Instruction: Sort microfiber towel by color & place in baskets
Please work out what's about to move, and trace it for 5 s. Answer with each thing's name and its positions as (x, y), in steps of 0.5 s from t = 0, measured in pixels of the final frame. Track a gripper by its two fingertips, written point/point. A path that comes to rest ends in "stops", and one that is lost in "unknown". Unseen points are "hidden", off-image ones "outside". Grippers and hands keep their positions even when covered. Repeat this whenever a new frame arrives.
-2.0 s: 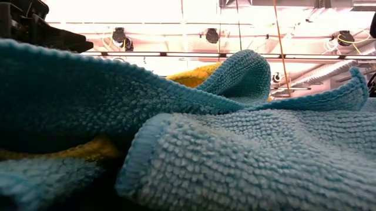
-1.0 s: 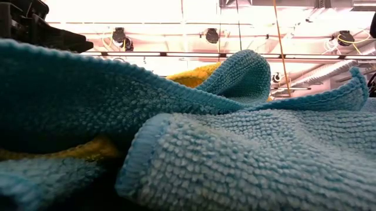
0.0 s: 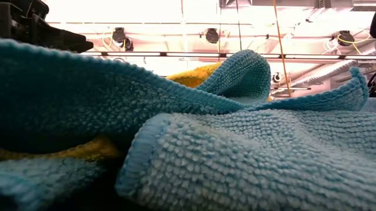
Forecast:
blue microfiber towel: (360, 114) (360, 114) (360, 114) (360, 114) (360, 114) (360, 114) (360, 114) (360, 114) (360, 114) (356, 109) (325, 82)
robot's right gripper: outside outside outside outside outside (363, 0)/(328, 17) (369, 74)/(340, 79) (368, 101)/(343, 102) (359, 112)/(345, 112) (353, 111)/(353, 111) (315, 46)/(315, 47)

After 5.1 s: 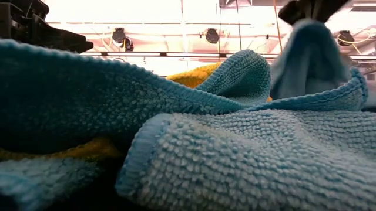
blue microfiber towel: (317, 75) (338, 59) (361, 40) hidden hidden hidden hidden hidden hidden hidden hidden
robot's right gripper: (313, 30)/(313, 30) outside outside outside outside outside outside outside outside outside outside

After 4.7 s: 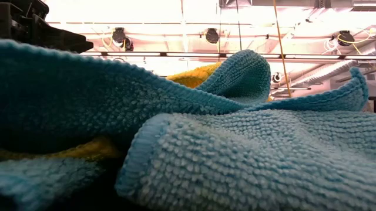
robot's right gripper: outside outside/(369, 26) (348, 78)/(325, 78) (329, 109)/(313, 106) (320, 122)/(306, 117) (338, 111)/(321, 113) (327, 108)/(305, 106) (331, 130)/(309, 129) (321, 143)/(315, 143) (320, 121)/(320, 120) (307, 73)/(307, 73)

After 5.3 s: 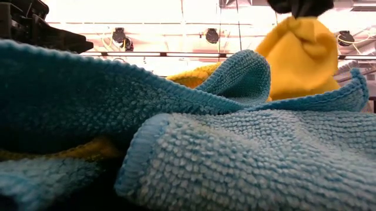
blue microfiber towel: (298, 69) (281, 48) (301, 56) (315, 77) (315, 89) (313, 98) (311, 107) (309, 109) (307, 110) stops
yellow microfiber towel: (298, 69) (281, 48) (301, 56) (315, 77) (315, 89) (313, 98) (311, 107) (309, 109) (307, 110) stops
robot's right gripper: (293, 32)/(292, 32) (281, 8)/(281, 8) (299, 19)/(299, 19) (308, 44)/(308, 44) (312, 81)/(312, 81) (320, 96)/(319, 95) (318, 97)/(315, 95) (299, 78)/(298, 79) (282, 97)/(282, 96) (283, 113)/(283, 109) (283, 99)/(283, 99)

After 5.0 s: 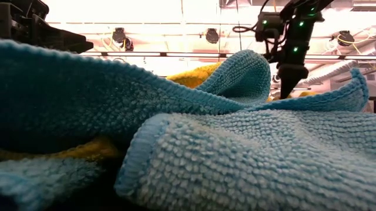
robot's left gripper: (91, 34)/(83, 27) (91, 34)/(83, 27) (91, 34)/(83, 27) (91, 34)/(83, 27) (91, 34)/(83, 27) (91, 34)/(83, 27) (91, 34)/(83, 27) (91, 29)/(84, 21) (91, 23)/(84, 14) outside outside
robot's right gripper: (283, 99)/(283, 99) (312, 95)/(312, 95) (321, 114)/(321, 114) (316, 118)/(316, 117) (308, 96)/(308, 95) (290, 49)/(291, 52) outside/(273, 11) outside outside outside outside

